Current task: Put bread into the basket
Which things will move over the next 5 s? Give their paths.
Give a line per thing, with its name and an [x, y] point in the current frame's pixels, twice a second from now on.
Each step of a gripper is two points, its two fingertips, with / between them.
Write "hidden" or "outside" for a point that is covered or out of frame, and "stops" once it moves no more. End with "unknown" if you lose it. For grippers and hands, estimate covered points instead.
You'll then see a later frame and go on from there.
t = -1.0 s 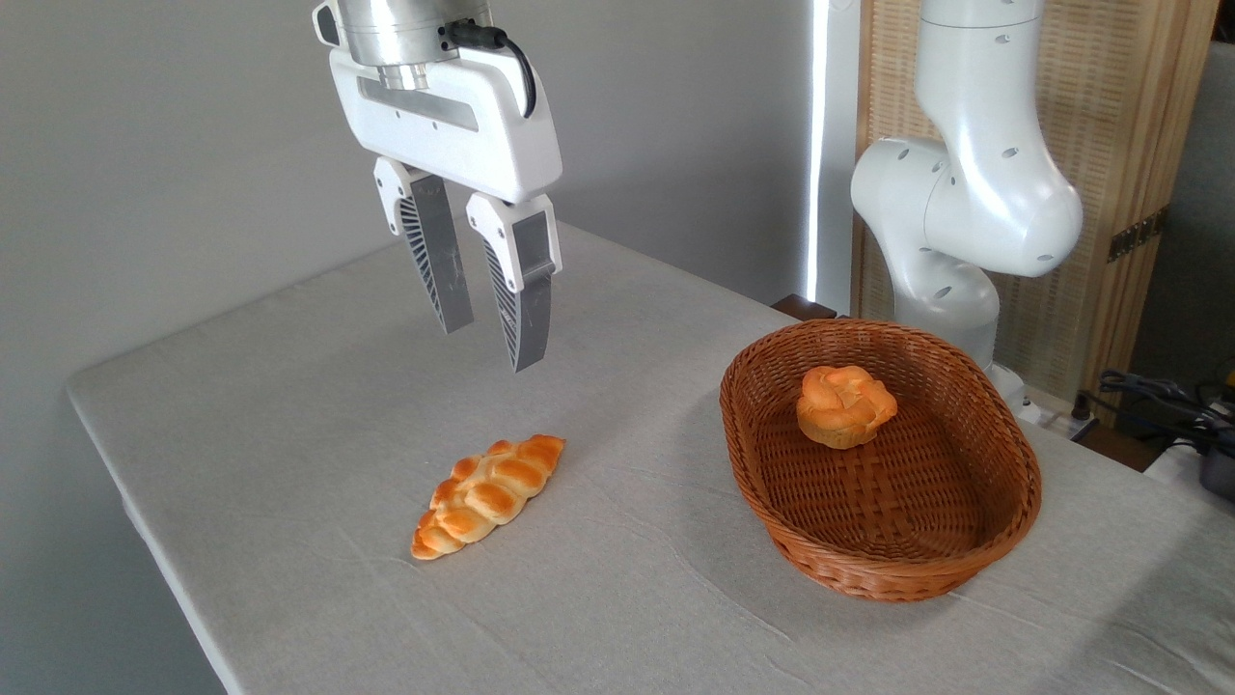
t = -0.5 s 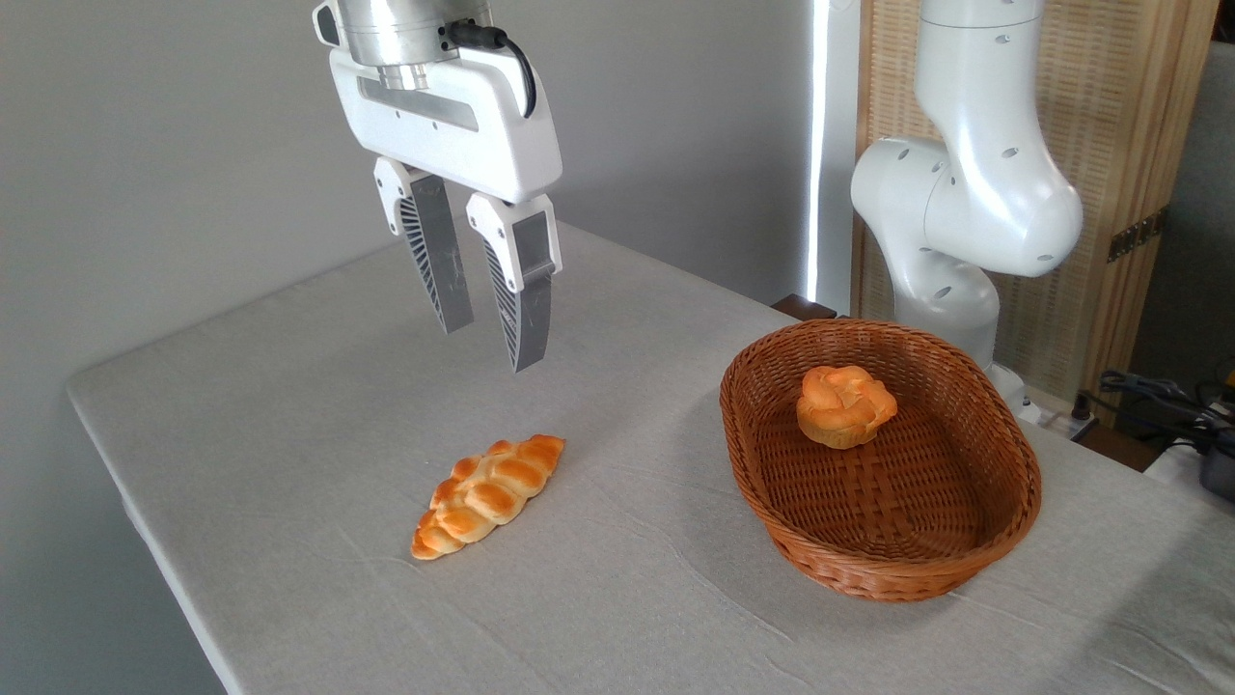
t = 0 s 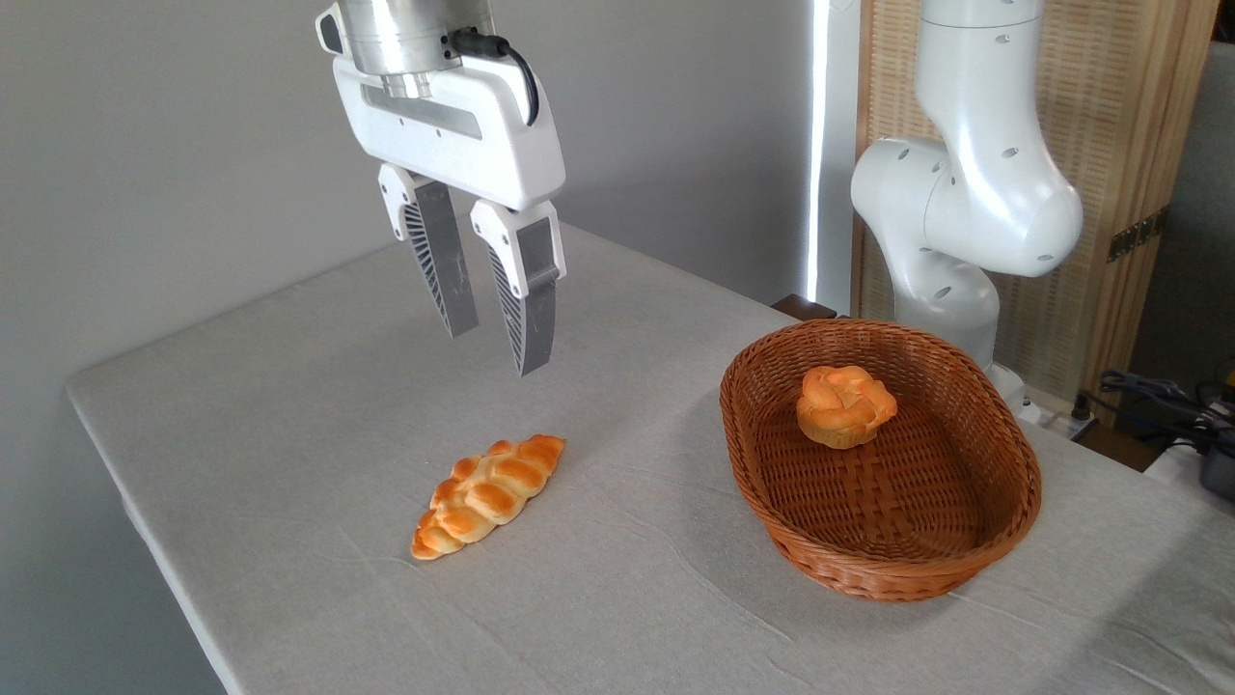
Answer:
long braided bread: [486, 496] [486, 496] [486, 496] [486, 496] [486, 496] [486, 496] [480, 494] [518, 464] [634, 438] [780, 425] [880, 425]
robot gripper: [465, 332]/[536, 369] [484, 361]/[554, 400] [498, 452]/[560, 486] [469, 442]/[535, 483] [474, 465]/[531, 500] [478, 472]/[531, 505] [479, 469]/[518, 496] [520, 438]/[553, 463] [635, 412]/[669, 438] [780, 401]/[815, 429] [881, 405]/[920, 434]

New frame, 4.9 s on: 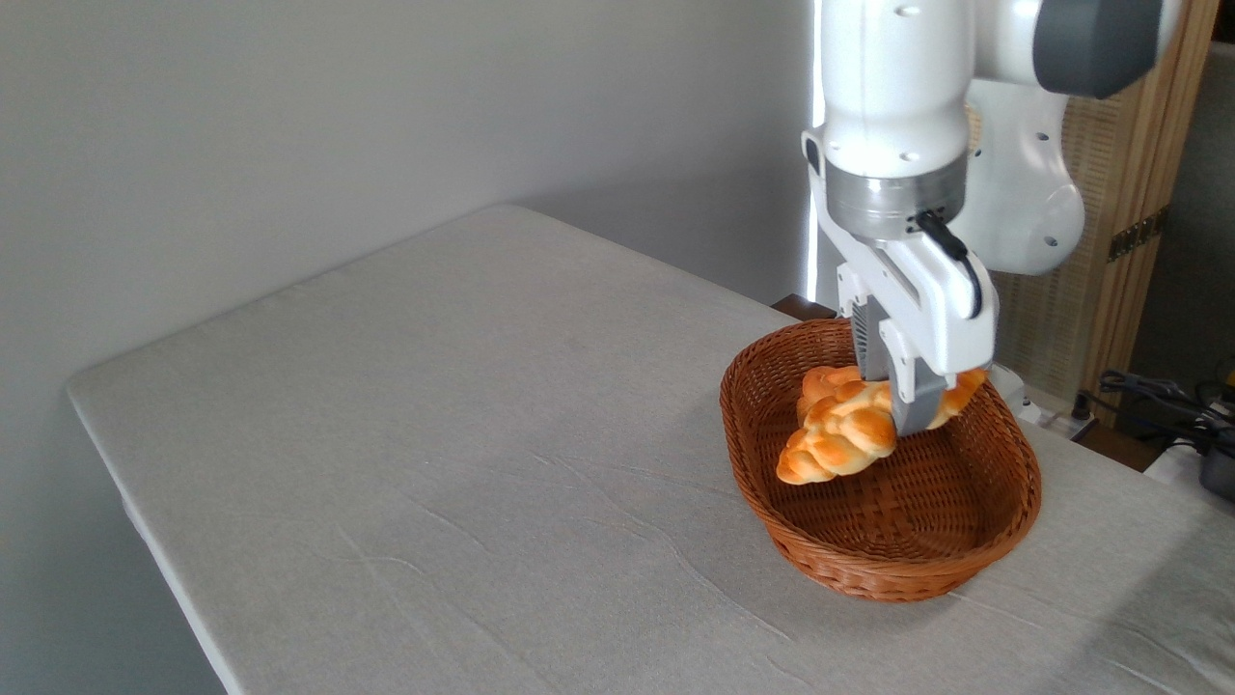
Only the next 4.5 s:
long braided bread: [878, 423] [887, 430] [884, 431] [884, 433] [881, 460] [878, 486] stops
robot gripper: [878, 404]/[917, 432] [889, 410]/[927, 441] [885, 408]/[925, 445] [881, 392]/[929, 452] [877, 384]/[933, 458] [761, 318]/[814, 381] [561, 276]/[612, 326] [474, 284]/[528, 331] [466, 295]/[523, 341] [459, 303]/[519, 349]

